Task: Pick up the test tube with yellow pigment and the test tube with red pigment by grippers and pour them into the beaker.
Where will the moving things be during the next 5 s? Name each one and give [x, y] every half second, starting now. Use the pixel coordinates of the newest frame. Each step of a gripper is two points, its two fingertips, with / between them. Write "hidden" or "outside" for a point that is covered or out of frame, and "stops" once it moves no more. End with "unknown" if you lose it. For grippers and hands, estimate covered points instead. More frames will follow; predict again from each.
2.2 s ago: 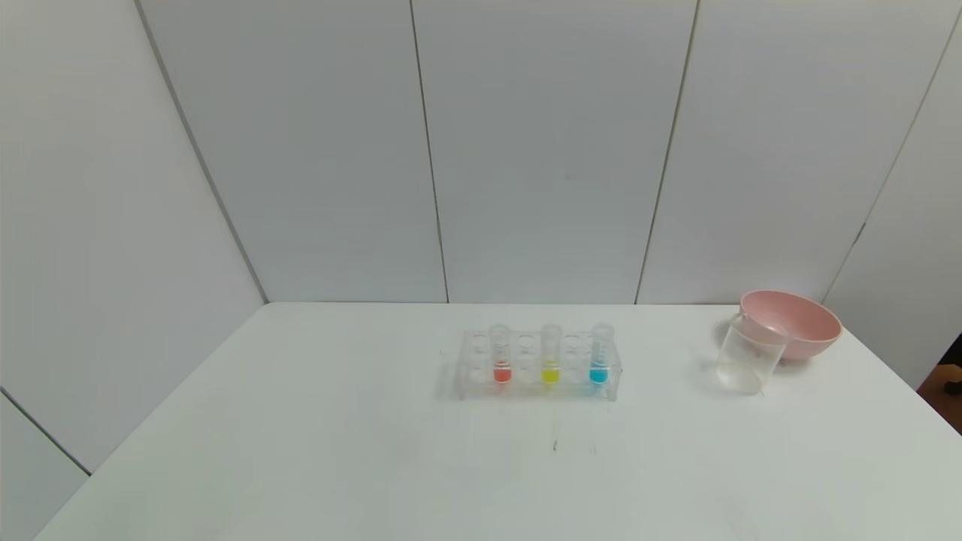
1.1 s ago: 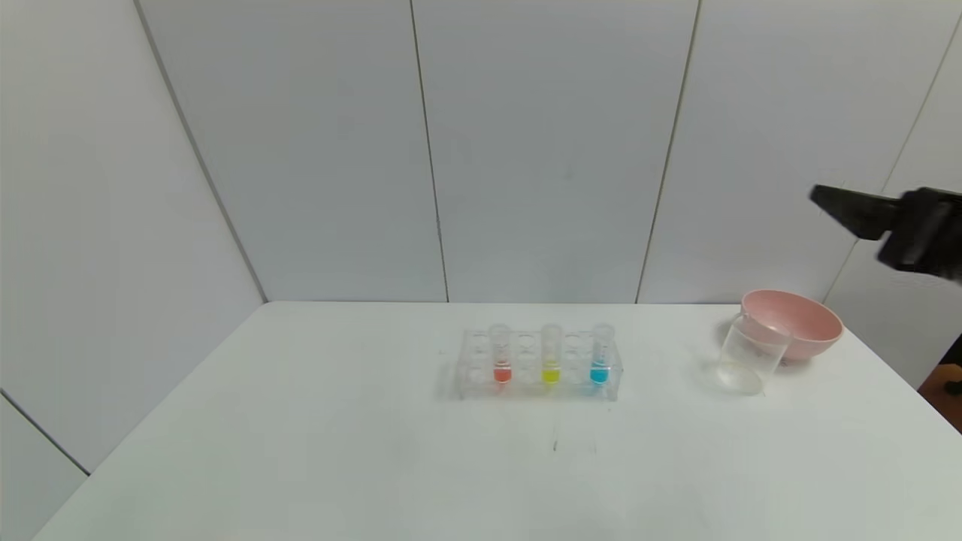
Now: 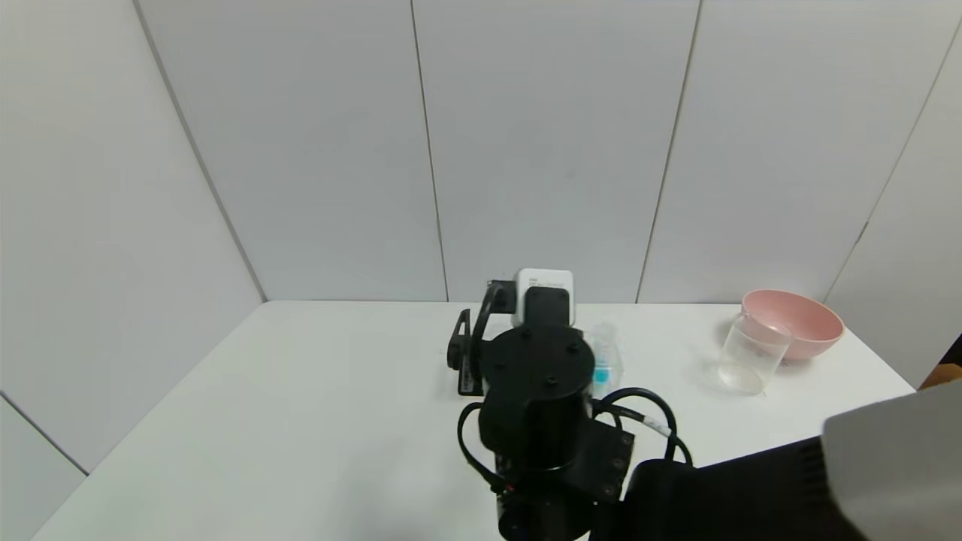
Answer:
test tube with red pigment: hidden hidden hidden hidden hidden hidden hidden hidden [664, 231] [794, 233] [852, 263]
robot's right gripper: [474, 313]/[560, 319] [446, 341]/[521, 344] [453, 347]/[520, 349] [462, 343]/[522, 344] [484, 345]/[505, 345] [485, 341]/[503, 342] [480, 308]/[500, 308] [523, 232]/[544, 236] [657, 215]/[678, 219] [793, 222]/[815, 223] [836, 255]/[854, 249]

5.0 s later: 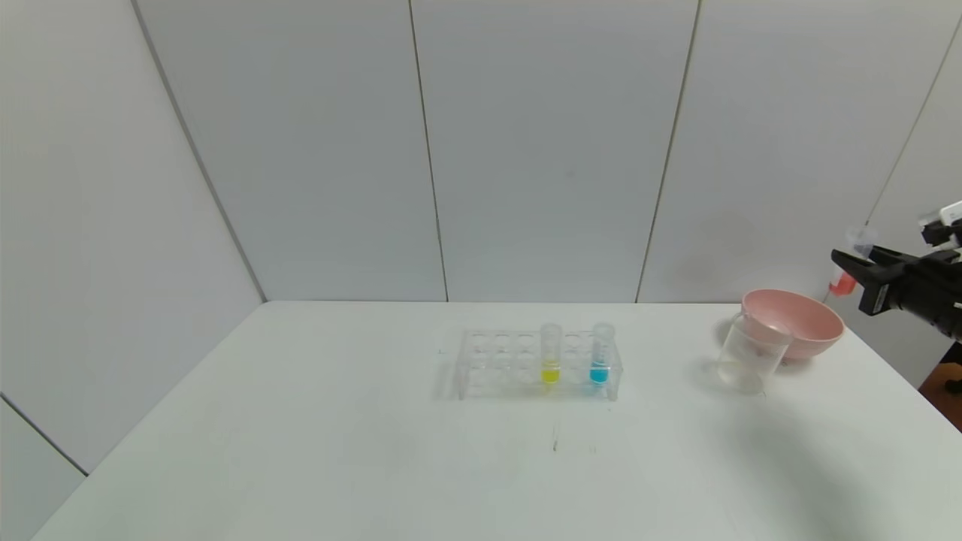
test tube with red pigment: [852, 263] [837, 273] [830, 280] [828, 282] [824, 281] [821, 280] [818, 278] [820, 277] [824, 277] [822, 272] [818, 266]
robot's right gripper: [836, 255]/[854, 249] [822, 274]/[838, 262] [816, 290]/[829, 274] [827, 291]/[838, 274] [820, 290]/[828, 272] [810, 287]/[817, 270] [807, 286]/[813, 269] [808, 286]/[813, 269] [812, 283]/[817, 266] [821, 276]/[829, 260] [810, 264]/[830, 257]

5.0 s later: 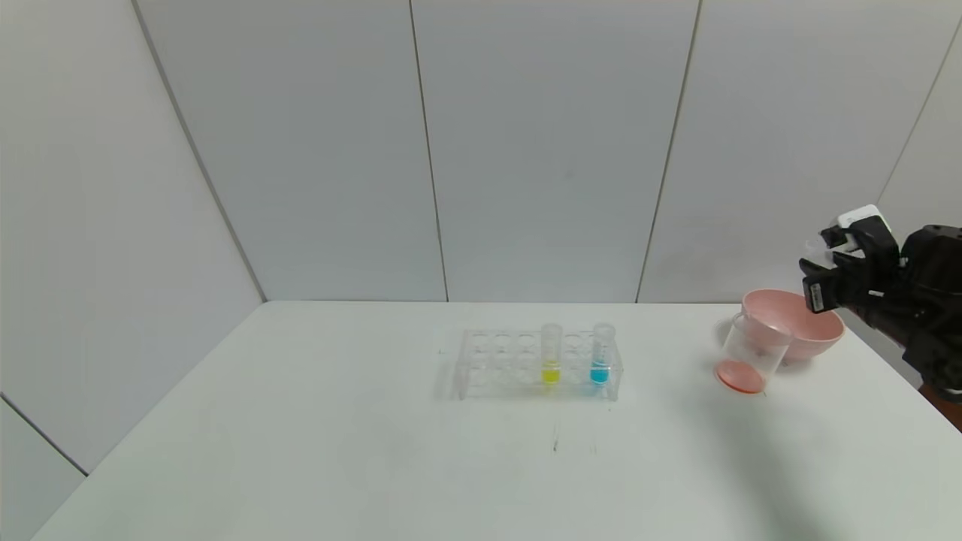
test tube with red pigment: [818, 266] [805, 272] [795, 292] [786, 313] [782, 322] stops
robot's right gripper: [810, 264]/[830, 257] [798, 261]/[817, 263] [790, 266]/[808, 270] [796, 276]/[816, 282] [790, 262]/[836, 275] [763, 219]/[823, 237] [656, 303]/[732, 310] [567, 389]/[646, 384] [520, 374]/[589, 371] [519, 357]/[582, 356] [536, 347]/[570, 347]

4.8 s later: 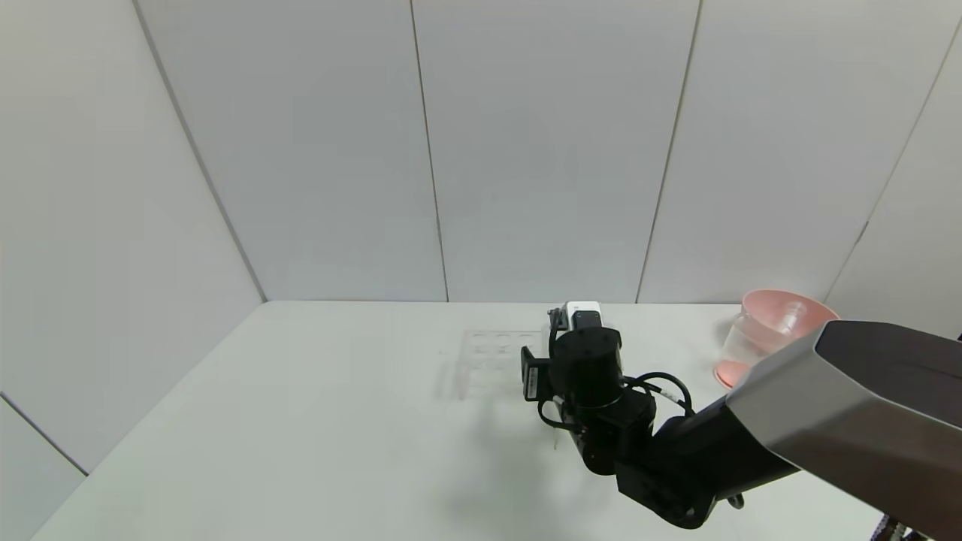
test tube with yellow pigment: [552, 358] [552, 358] [552, 352] [562, 319] [622, 275] [759, 259] [852, 264] [858, 270] [844, 272] [830, 273] [818, 274]
robot's right gripper: [528, 350]/[577, 350] [543, 349]/[560, 349] [542, 347]/[559, 346] [544, 317]/[562, 317] [605, 256]/[624, 257] [747, 245]/[765, 246] [858, 259]/[875, 256] [860, 272]/[876, 262] [838, 281]/[853, 267] [823, 280]/[837, 265] [807, 285]/[820, 271]

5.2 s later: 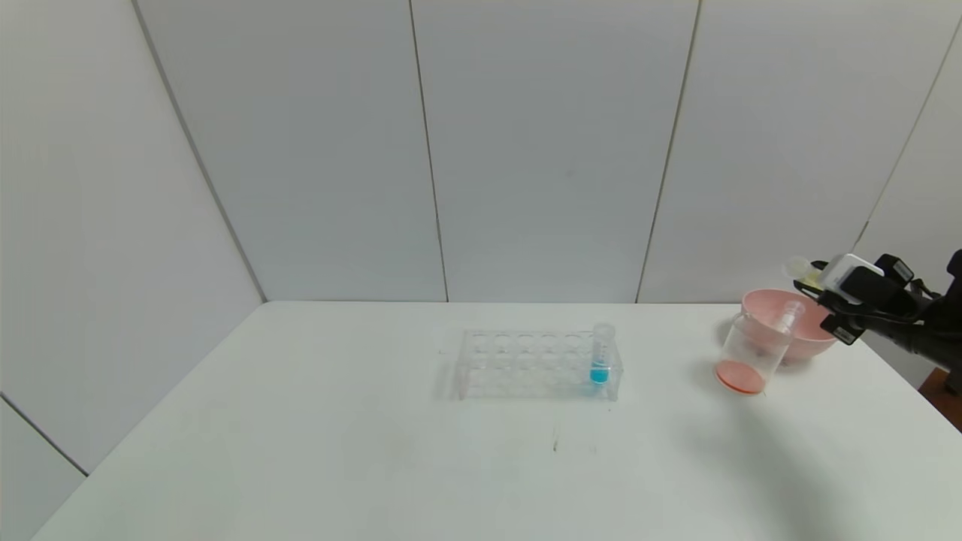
test tube with yellow pigment: [813, 274] [815, 271] [816, 272] [812, 274] [808, 276] [803, 280] [803, 286] [809, 292] stops
robot's right gripper: [804, 284]/[817, 269] [806, 282]/[819, 267] [805, 283]/[817, 268] [803, 281]/[814, 265] [801, 284]/[810, 268] [793, 288]/[802, 272] [794, 293]/[803, 277] [805, 306]/[813, 290] [809, 306]/[817, 290] stops

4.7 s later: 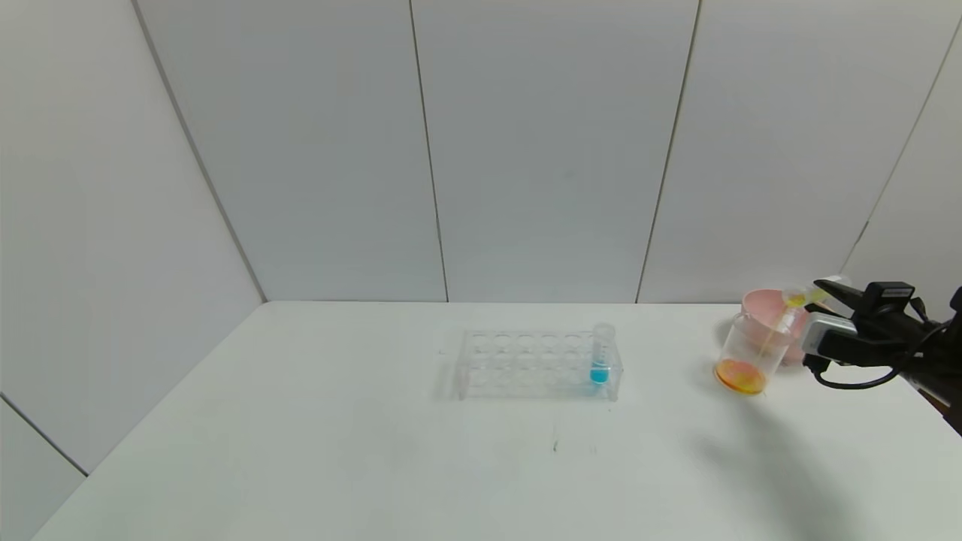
test tube with yellow pigment: [816, 293] [811, 285] [809, 281] [809, 278] [810, 276] [812, 275] [813, 252] [819, 257] [818, 292] [786, 326] [786, 326]
robot's right gripper: [814, 303]/[821, 287] [807, 296]/[814, 280] [805, 290]/[811, 274] [805, 289]/[811, 273] [806, 287]/[812, 271] [807, 287]/[813, 271] [812, 259]/[827, 244] [816, 249]/[835, 249] [821, 274]/[844, 279] [797, 277]/[844, 287] [861, 220]/[927, 234]

